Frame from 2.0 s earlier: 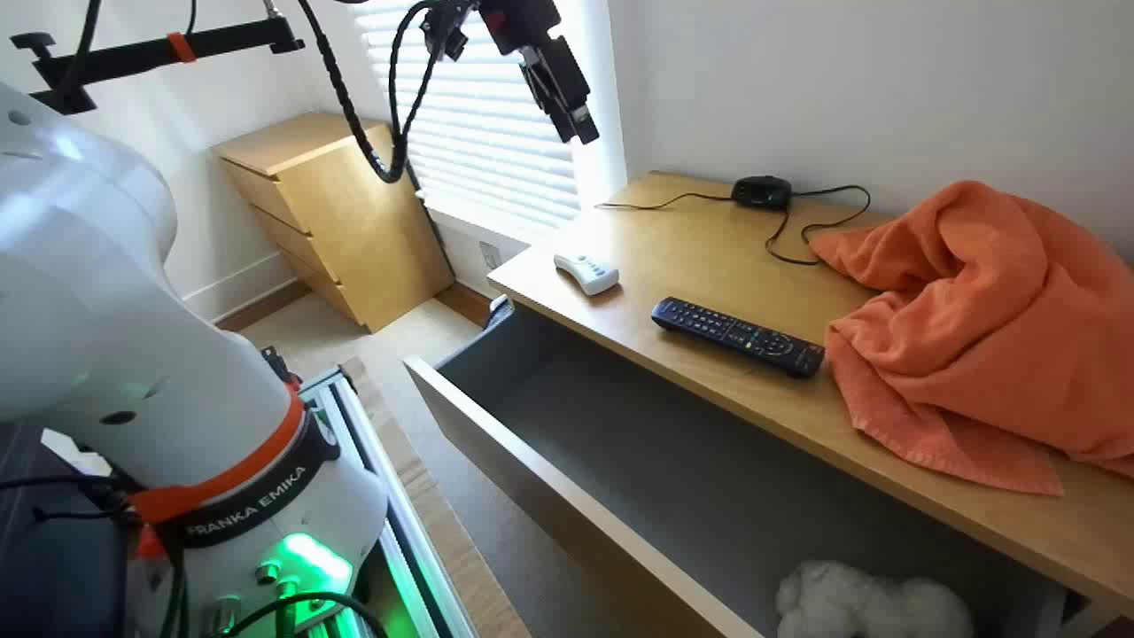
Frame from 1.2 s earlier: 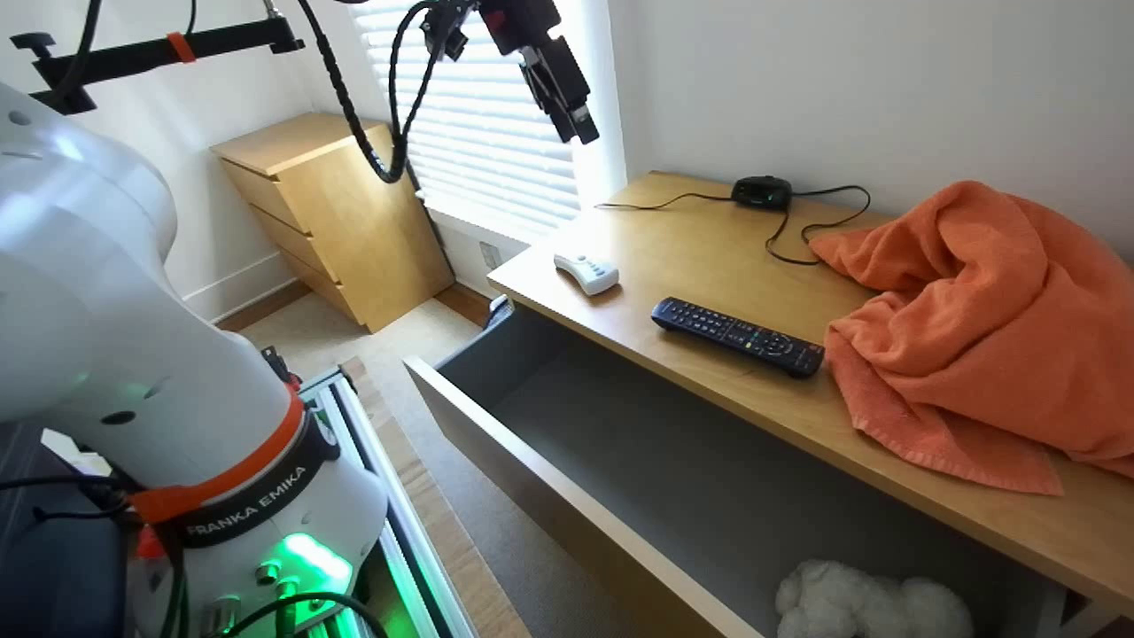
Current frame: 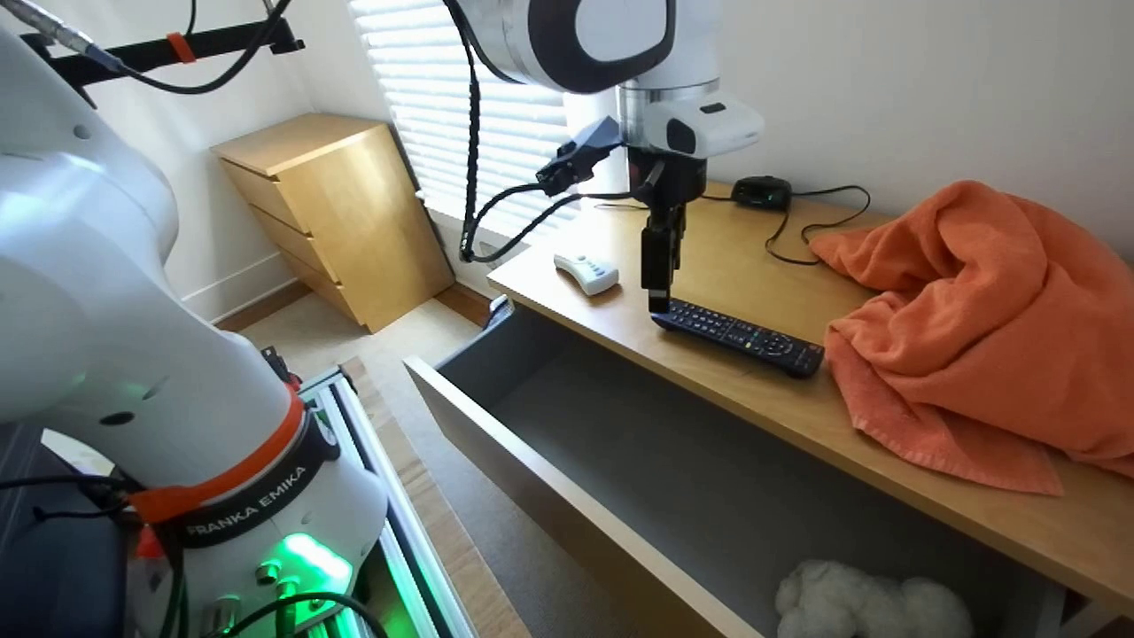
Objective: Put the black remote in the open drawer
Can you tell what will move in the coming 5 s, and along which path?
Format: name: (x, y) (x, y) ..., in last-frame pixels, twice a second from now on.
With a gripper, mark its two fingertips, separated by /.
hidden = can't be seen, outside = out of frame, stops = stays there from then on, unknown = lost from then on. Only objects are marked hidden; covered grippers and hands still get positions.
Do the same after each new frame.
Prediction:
black remote: (737, 337) (737, 337) (737, 337) (737, 337) (737, 337) (746, 332) (742, 345) (708, 369) (673, 397) (666, 404) (654, 418)
gripper: (661, 310)/(669, 270) (681, 320)/(697, 277) (709, 327)/(726, 284) (716, 333)/(734, 293) (711, 349)/(734, 312) (719, 347)/(734, 324) (713, 358)/(730, 334) (678, 382)/(698, 357) (639, 411)/(662, 386) (637, 414)/(660, 389) (622, 428)/(645, 404)

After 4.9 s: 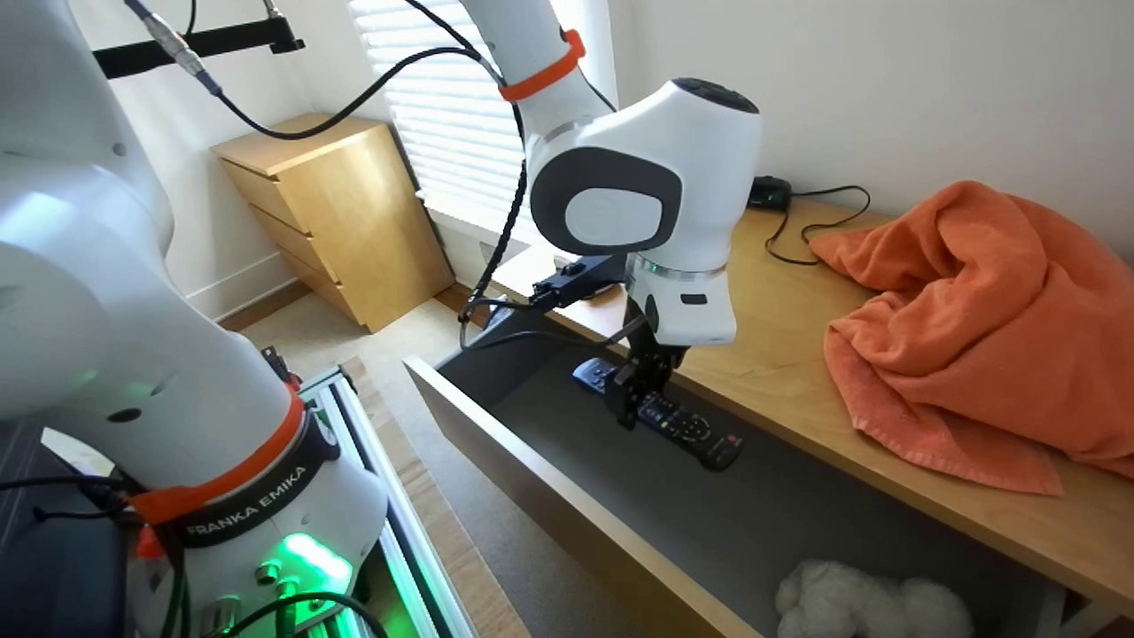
black remote: (657, 413) (635, 448) (650, 470) (661, 475) (666, 481) (666, 485) (668, 487) (670, 488) stops
gripper: (627, 424)/(649, 400) (604, 458)/(627, 434) (621, 478)/(643, 453) (635, 481)/(655, 457) (638, 492)/(656, 468) (638, 492)/(657, 467) (646, 493)/(666, 469) (645, 495)/(665, 470) (642, 498)/(661, 473) (648, 497)/(670, 472) (650, 497)/(672, 472)

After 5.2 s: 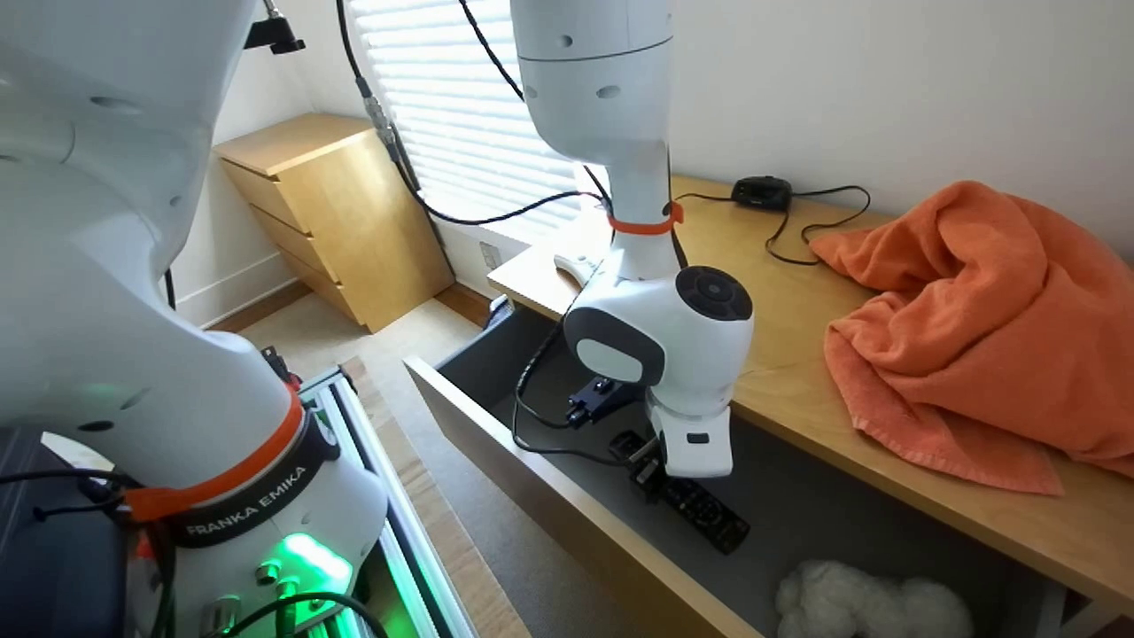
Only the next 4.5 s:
gripper: (651, 497)/(672, 472) (647, 500)/(678, 466) (648, 504)/(684, 462) (659, 503)/(681, 477) (662, 508)/(663, 507) (654, 526)/(654, 525) (664, 527)/(665, 527) (668, 516)/(668, 516) (665, 492)/(665, 492) (688, 445)/(693, 431)

